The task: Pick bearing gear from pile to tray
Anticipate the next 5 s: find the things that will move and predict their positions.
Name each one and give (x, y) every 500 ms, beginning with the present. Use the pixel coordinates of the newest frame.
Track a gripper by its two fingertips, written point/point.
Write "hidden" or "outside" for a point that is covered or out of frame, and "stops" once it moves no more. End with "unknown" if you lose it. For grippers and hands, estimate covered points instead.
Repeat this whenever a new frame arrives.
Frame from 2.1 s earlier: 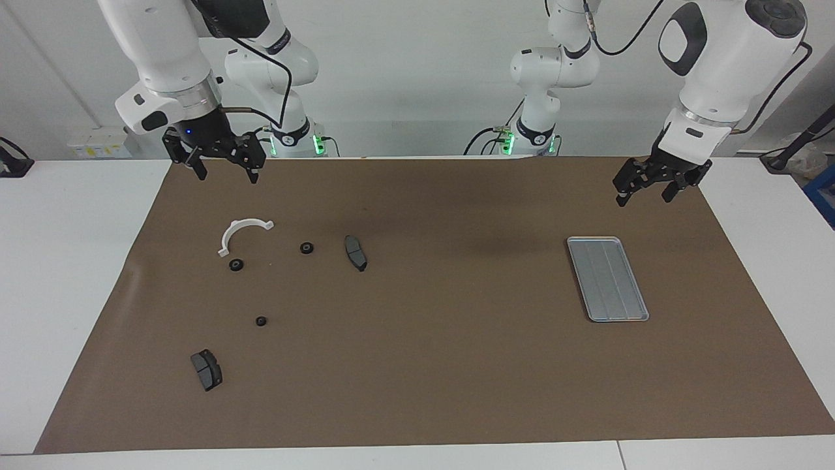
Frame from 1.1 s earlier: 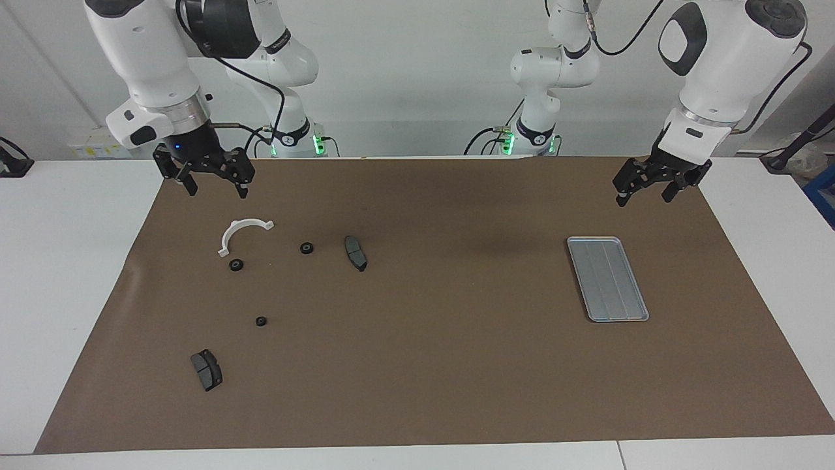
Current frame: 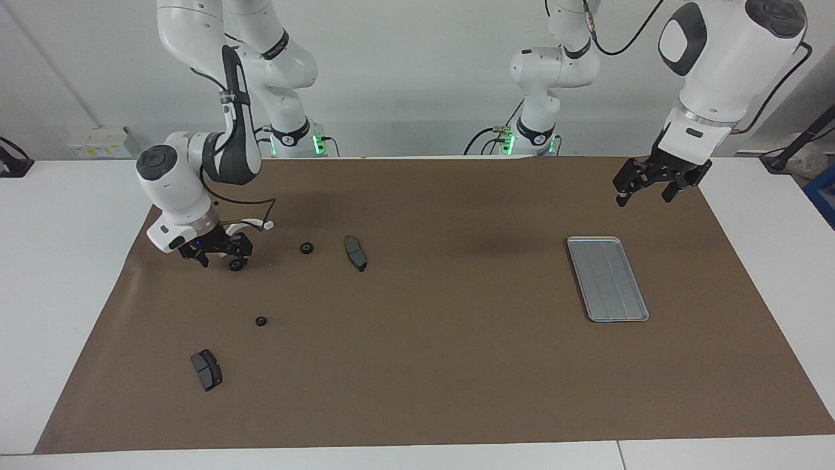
black bearing gear: (236, 265) (236, 265) (236, 265) (250, 267) (301, 267) (373, 267) (437, 268) (451, 261) stops
robot's right gripper: (207, 264)/(243, 262) (217, 269)/(249, 267) (229, 270)/(242, 269) (237, 272)/(251, 271) (295, 269)/(309, 270) (365, 272)/(378, 274) (430, 270)/(441, 274) (444, 261)/(456, 266) (422, 261)/(450, 273) (360, 254)/(390, 264) (303, 240)/(334, 248)

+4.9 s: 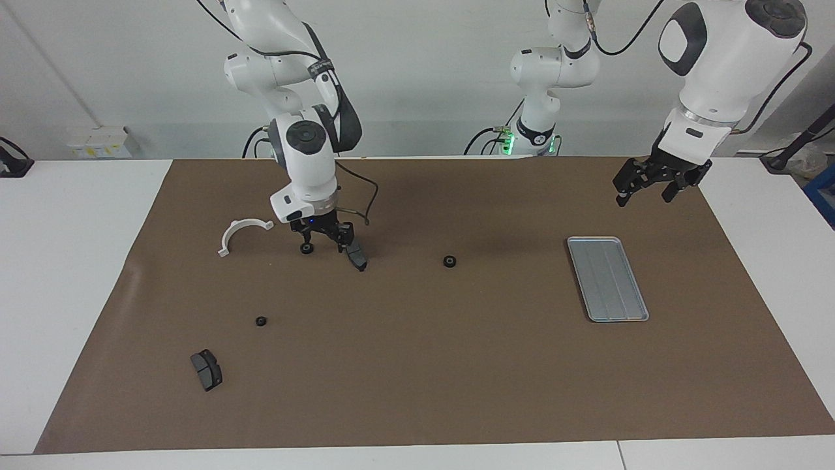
robot's left gripper: (624, 202)/(666, 198) (624, 202)/(666, 198) (624, 202)/(666, 198) (624, 202)/(666, 198) (622, 198)/(664, 195) (576, 200)/(620, 197) (462, 239)/(501, 234) (451, 279)/(485, 273) (449, 272)/(483, 266) (442, 267)/(473, 262) (439, 265)/(465, 262)
robot's right gripper: (309, 242)/(340, 250) (291, 241)/(320, 247) (292, 244)/(316, 249) (297, 246)/(313, 249) (300, 248)/(312, 250) (299, 252)/(311, 255) (297, 255)/(310, 258) stops

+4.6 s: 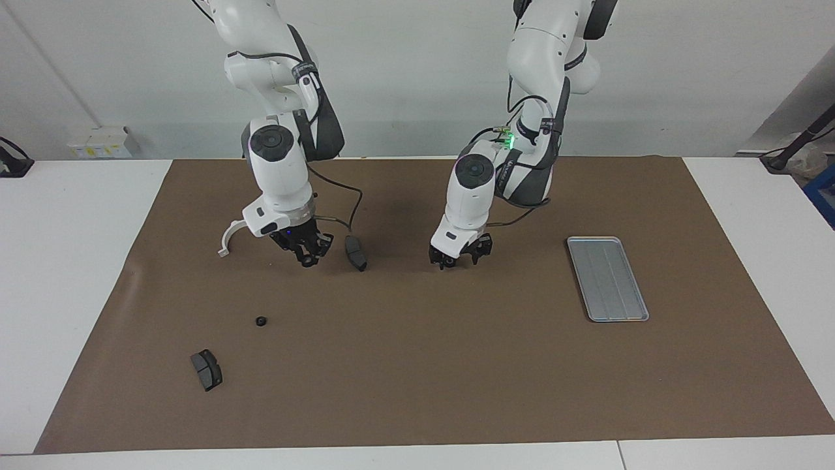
black bearing gear: (449, 261) (449, 261) (449, 261) (450, 261) (453, 262) (475, 274) (571, 275) (603, 272) stops
black bearing gear: (308, 261) (308, 261) (308, 261) (308, 261) (308, 261) (316, 262) (381, 259) (444, 262) (446, 265) stops
robot's left gripper: (441, 267)/(472, 262) (440, 265)/(464, 262) (443, 266)/(461, 263) (445, 266)/(458, 264) (447, 267)/(459, 265) (470, 279)/(482, 276) (570, 285)/(583, 284) (601, 278)/(615, 279) (573, 284)/(608, 285) (493, 281)/(525, 276) (451, 277)/(479, 273)
robot's right gripper: (301, 259)/(315, 262) (301, 259)/(315, 262) (301, 259)/(315, 262) (301, 259)/(315, 262) (301, 259)/(315, 262) (308, 261)/(321, 263) (375, 258)/(387, 261) (436, 262)/(447, 267) (441, 263)/(458, 272) (408, 267)/(439, 281) (327, 272)/(362, 278)

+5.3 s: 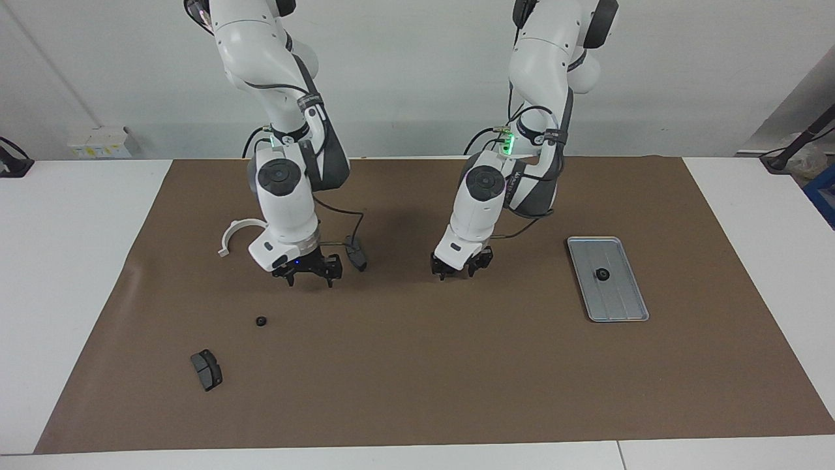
black bearing gear: (449, 268) (449, 268) (449, 268) (462, 274) (521, 279) (596, 271) (601, 257) stops
small black bearing gear: (261, 321) (261, 321) (261, 321) (261, 321) (279, 318) (345, 299) (416, 273) (442, 260) stops
robot's left gripper: (442, 278)/(469, 275) (442, 278)/(465, 275) (441, 274)/(457, 272) (442, 273)/(454, 272) (523, 293)/(536, 290) (613, 278)/(625, 279) (596, 259)/(611, 261) (593, 262)/(628, 267) (530, 271)/(566, 269) (450, 265)/(483, 262) (436, 259)/(464, 258)
robot's right gripper: (293, 284)/(329, 285) (265, 307)/(295, 307) (244, 323)/(270, 323) (255, 324)/(265, 324) (261, 324)/(271, 324) (343, 304)/(352, 306) (417, 273)/(425, 275) (437, 262)/(446, 264) (410, 262)/(444, 271) (334, 261)/(370, 268) (272, 256)/(310, 259)

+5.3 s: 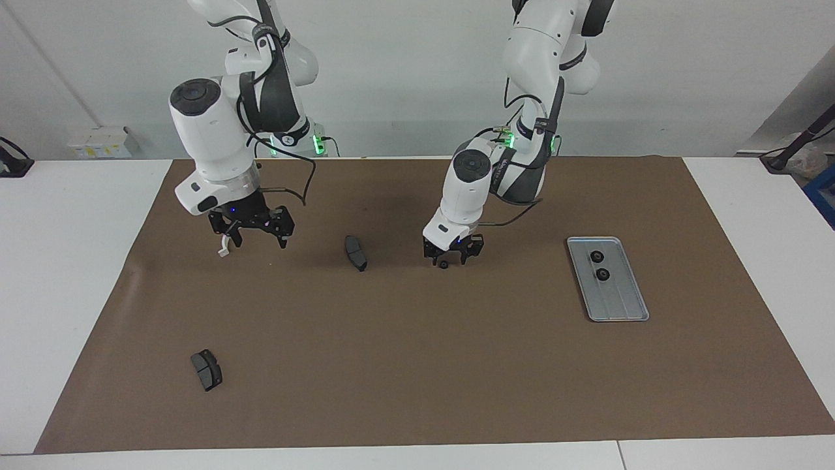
small black bearing gear: (444, 264) (444, 264) (444, 264) (444, 264) (458, 270) (560, 283) (599, 265) (584, 266) stops
robot's left gripper: (435, 263)/(461, 262) (432, 264)/(455, 264) (432, 263)/(450, 262) (439, 263)/(448, 262) (452, 268)/(461, 267) (556, 283)/(565, 282) (599, 264)/(607, 265) (581, 259)/(597, 261) (598, 249)/(636, 253) (627, 173)/(673, 179) (635, 157)/(682, 162)
robot's right gripper: (241, 244)/(282, 246) (216, 208)/(263, 210) (218, 194)/(265, 196) (214, 194)/(262, 197) (214, 194)/(261, 197) (218, 194)/(265, 196) (222, 193)/(268, 195) stops

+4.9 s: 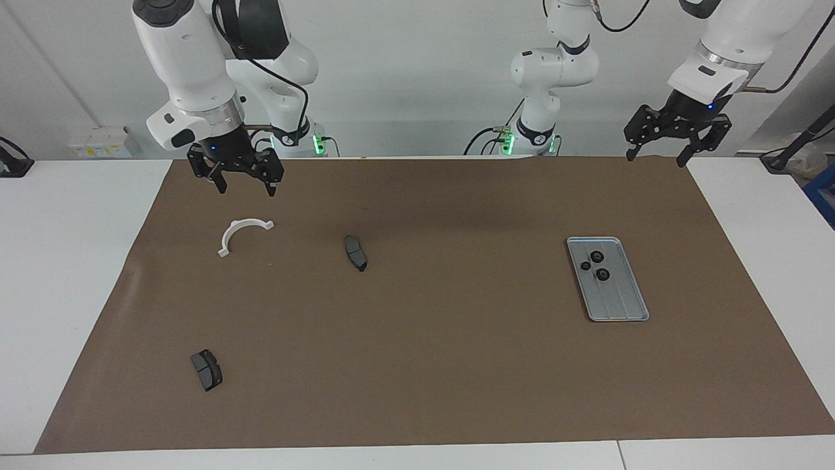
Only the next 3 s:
robot's left gripper: (634, 157)/(680, 162) (641, 167)/(689, 171) (646, 190)/(694, 193) stops

